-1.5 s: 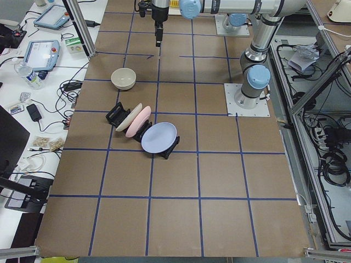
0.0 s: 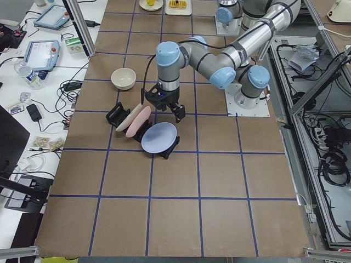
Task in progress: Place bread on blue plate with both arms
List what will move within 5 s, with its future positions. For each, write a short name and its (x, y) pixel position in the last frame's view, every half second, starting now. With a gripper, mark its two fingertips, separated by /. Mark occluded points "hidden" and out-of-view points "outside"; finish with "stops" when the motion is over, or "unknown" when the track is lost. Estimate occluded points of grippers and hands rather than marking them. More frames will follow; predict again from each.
blue plate: (159, 138) (159, 138) (159, 138) (159, 138) (159, 139) (159, 140) (160, 140) (162, 139) (169, 132) (173, 112) (166, 85)
robot's left gripper: (178, 122)/(165, 111) (178, 141)/(165, 132) (178, 148)/(168, 140) (178, 150)/(169, 143) (177, 151)/(173, 147) (176, 150)/(176, 150) (176, 149)/(176, 149) (177, 146)/(177, 146) (185, 142)/(185, 142) (191, 121)/(191, 121) (180, 89)/(180, 89)
robot's right gripper: (178, 4)/outside (180, 7)/(180, 0) (180, 9)/(181, 3) (181, 9)/(181, 5) (180, 6)/(180, 4) (179, 4)/(179, 2) (179, 3)/(179, 2) (179, 3)/(179, 2) (178, 3)/(179, 2) (178, 2)/(178, 1) outside

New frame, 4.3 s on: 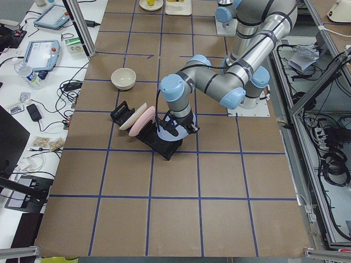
blue plate: (176, 125) (169, 94) (161, 74) (153, 56) (150, 46) (154, 49) (157, 52) (160, 54) stops
yellow ridged bread: (175, 0) hidden hidden hidden hidden hidden hidden (157, 20) (161, 34) (164, 47) (163, 50)
robot's left gripper: (190, 132)/(190, 132) (186, 103)/(186, 103) (170, 67)/(170, 67) (161, 48)/(161, 48) (165, 53)/(165, 53) (168, 57)/(168, 57) (170, 56)/(164, 50) (167, 46)/(158, 37) (173, 36)/(166, 27) (170, 42)/(167, 32) (162, 36)/(160, 26)
robot's right gripper: (178, 3)/(178, 2) outside outside outside outside (162, 3)/(162, 2) (161, 12)/(162, 11) (160, 30)/(160, 29) (163, 47)/(164, 46) (169, 53)/(169, 52) (162, 50)/(163, 45)

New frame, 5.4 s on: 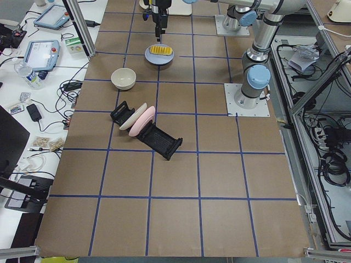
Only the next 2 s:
robot's right gripper: (159, 43)/(161, 36) (160, 14)/(161, 7) outside stops

